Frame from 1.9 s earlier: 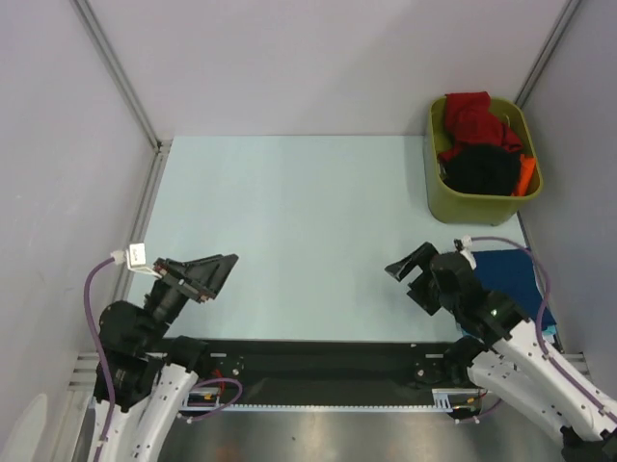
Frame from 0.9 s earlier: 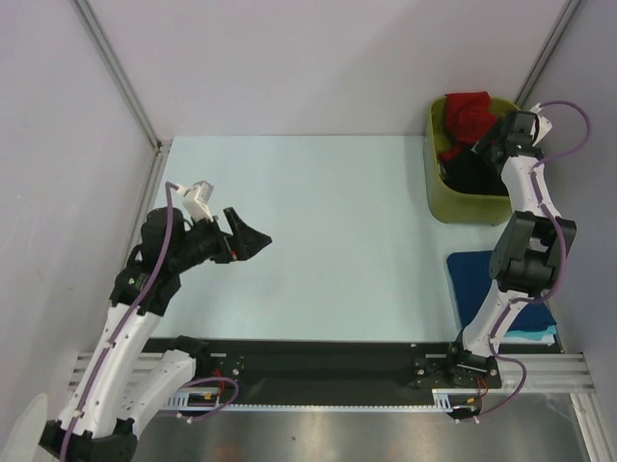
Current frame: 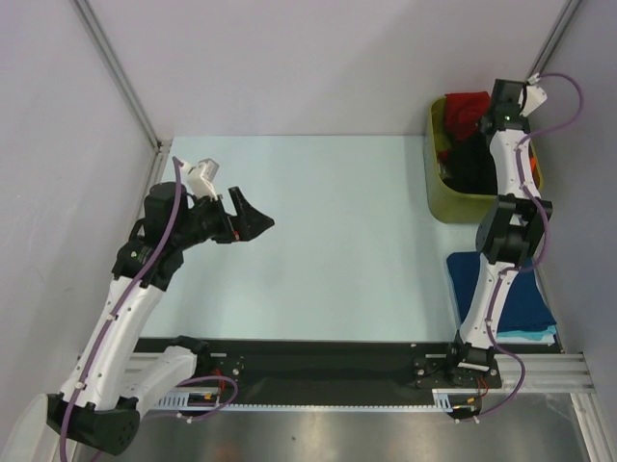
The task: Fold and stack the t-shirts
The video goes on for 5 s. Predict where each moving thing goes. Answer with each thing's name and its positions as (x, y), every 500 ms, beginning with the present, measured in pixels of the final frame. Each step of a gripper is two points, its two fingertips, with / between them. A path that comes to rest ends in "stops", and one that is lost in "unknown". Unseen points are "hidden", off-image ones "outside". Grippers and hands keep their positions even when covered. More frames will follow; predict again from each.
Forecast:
black t-shirt: (480, 166) (474, 166) (474, 166) (474, 166) (474, 166) (466, 152) (437, 105) (319, 216) (278, 276) (276, 279) (288, 276)
robot's left gripper: (246, 222)/(272, 220) (236, 222)/(260, 218) (239, 227)/(259, 224) (251, 228)/(272, 219) (250, 216)/(273, 207) (246, 206)/(271, 198) (235, 221)/(259, 217) (220, 234)/(245, 225) (239, 276)/(266, 261) (216, 280)/(243, 262) (231, 277)/(231, 277)
robot's right gripper: (489, 127)/(489, 127) outside (482, 57)/(492, 64) (487, 117)/(504, 141) (485, 146)/(495, 161) (498, 128)/(498, 128) outside (298, 134)/(325, 135) (344, 261)/(369, 263) (330, 285)/(350, 287) (336, 278)/(336, 278)

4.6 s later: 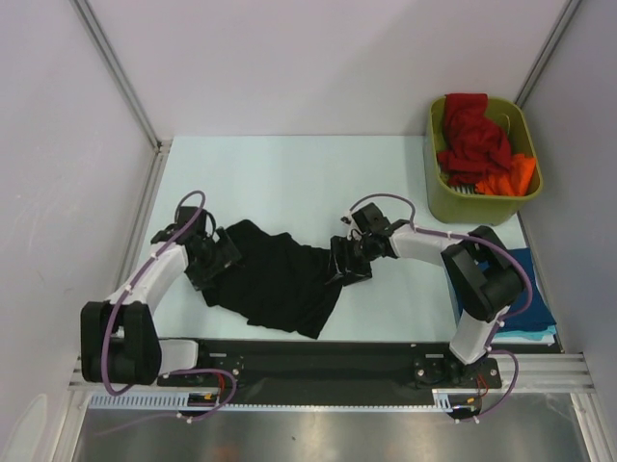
black t-shirt: (276, 279) (293, 275) (310, 270) (319, 280) (326, 293) (326, 293) (327, 288) (327, 284) (323, 270) (295, 260) (271, 260)
robot's left gripper: (216, 284)/(241, 266) (225, 258)/(225, 258) (202, 231)/(202, 231) (211, 230)/(238, 215) (261, 324)/(287, 321) (251, 343)/(277, 332) (258, 344)/(274, 336) (273, 333)/(274, 333) (248, 257)/(248, 257) (221, 207)/(221, 207) (213, 194)/(213, 194)
robot's right gripper: (326, 282)/(343, 284) (342, 260)/(342, 260) (391, 230)/(391, 230) (381, 230)/(403, 234) (385, 301)/(405, 304) (377, 298)/(396, 302) (377, 300)/(396, 304) (376, 302)/(397, 306) (379, 301)/(400, 306) (366, 301)/(386, 305) (361, 282)/(373, 288)

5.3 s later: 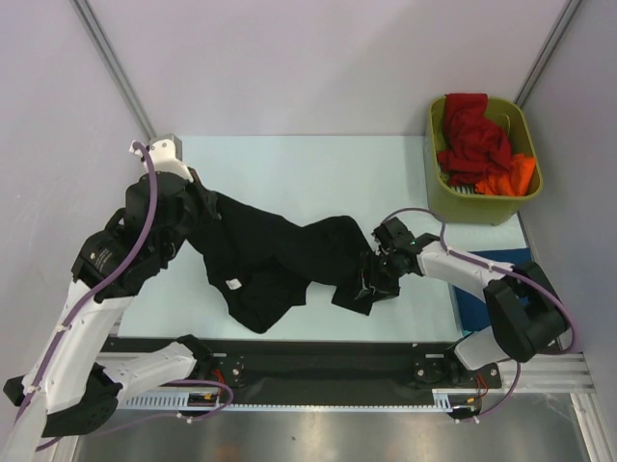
black t-shirt: (270, 259) (268, 257) (268, 264) (274, 270) (276, 272) (277, 272) (281, 275) (281, 277) (281, 278) (282, 279) (274, 281)
robot's left gripper: (212, 192)/(212, 192) (193, 192)/(193, 192) (181, 206)/(181, 206) (184, 211)/(184, 211) (194, 209)/(194, 209) (200, 207)/(200, 207) (211, 202)/(211, 202) (217, 203)/(217, 203) (213, 214)/(213, 214) (199, 223)/(199, 223) (162, 224)/(162, 224)
robot's right gripper: (356, 296)/(372, 299) (389, 288)/(389, 288) (385, 275)/(385, 275) (372, 306)/(372, 306) (368, 279)/(379, 283) (374, 282)/(381, 285) (376, 236)/(384, 237) (372, 288)/(393, 288) (370, 315)/(386, 317) (375, 303)/(375, 303) (377, 304)/(377, 304)

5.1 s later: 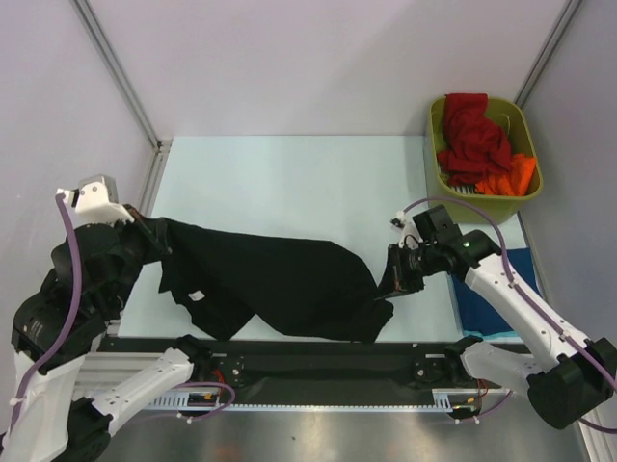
black t-shirt: (270, 282) (280, 279) (282, 279) (282, 279) (282, 279) (282, 279) (282, 279) (282, 279) (282, 279) (284, 270) (290, 234)
robot's left gripper: (163, 218)/(163, 218) (197, 210)/(197, 210) (223, 208)/(223, 208) (221, 224)/(221, 224) (223, 230)/(223, 230) (225, 231)/(225, 231) (225, 230)/(225, 230) (225, 230)/(225, 230) (225, 230)/(225, 230) (225, 230)/(225, 230) (209, 206)/(209, 206)
robot's right gripper: (375, 297)/(375, 297) (372, 252)/(372, 252) (372, 226)/(390, 229) (371, 294)/(379, 298) (371, 298)/(377, 303) (378, 302)/(384, 309) (379, 296)/(385, 302) (376, 293)/(379, 296) (378, 290)/(383, 294) (378, 294)/(378, 294) (383, 229)/(383, 229)

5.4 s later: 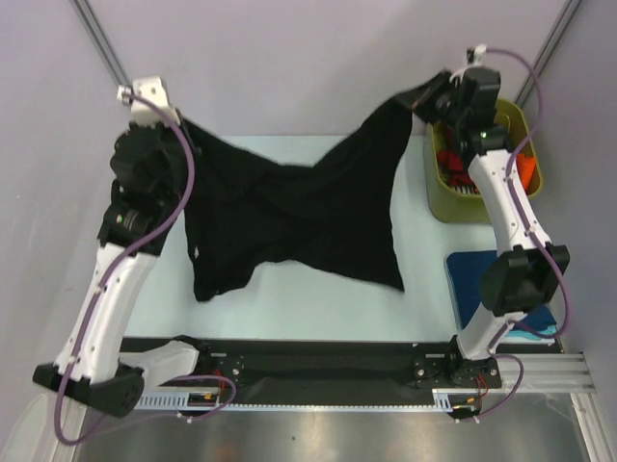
black t-shirt: (294, 207) (264, 127) (277, 188) (291, 169) (261, 94) (251, 76) (280, 198) (292, 225) (288, 220) (285, 214) (286, 210)
robot's left gripper: (178, 117)/(178, 117) outside (167, 173)/(167, 173) (139, 61)/(139, 61) outside outside (173, 213)/(173, 213) (187, 293)/(188, 290) (185, 261)/(185, 261) (196, 221)/(196, 221) (190, 212)/(190, 212)
robot's right gripper: (399, 96)/(399, 96) (438, 21)/(438, 21) (408, 157)/(408, 157) (419, 59)/(419, 59) (426, 11)/(426, 11) (438, 40)/(438, 40) (406, 206)/(406, 206) (406, 279)/(406, 279) (403, 258)/(403, 258) (400, 232)/(400, 232) (400, 226)/(400, 226)

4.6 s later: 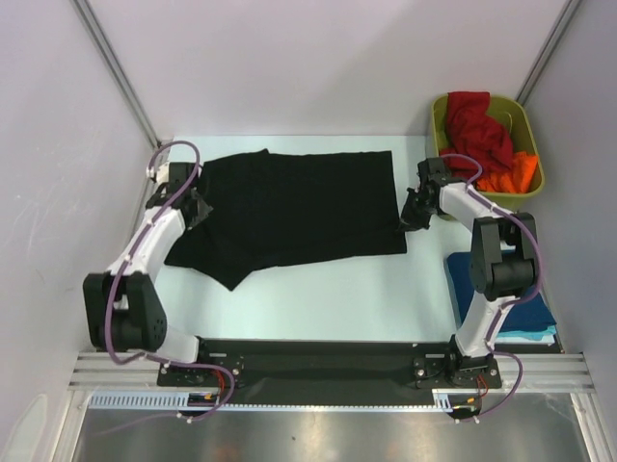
black t-shirt: (285, 212) (286, 209) (287, 207) (287, 207) (287, 207) (288, 209) (290, 215) (294, 223) stops
robot's left gripper: (198, 217)/(198, 217) (188, 211)/(188, 211) (169, 221)/(189, 205) (158, 274)/(171, 252) (164, 276)/(179, 253) (170, 262)/(173, 257) (164, 266)/(164, 266) (149, 278)/(168, 252) (173, 274)/(190, 260) (179, 276)/(194, 265) (171, 274)/(188, 259)
robot's right gripper: (400, 230)/(400, 230) (400, 225)/(400, 225) (391, 213)/(410, 217) (390, 243)/(410, 252) (387, 237)/(402, 247) (394, 239)/(396, 240) (408, 255)/(408, 255) (394, 258)/(417, 263) (304, 276)/(321, 277) (262, 289)/(274, 291) (249, 290)/(261, 294)

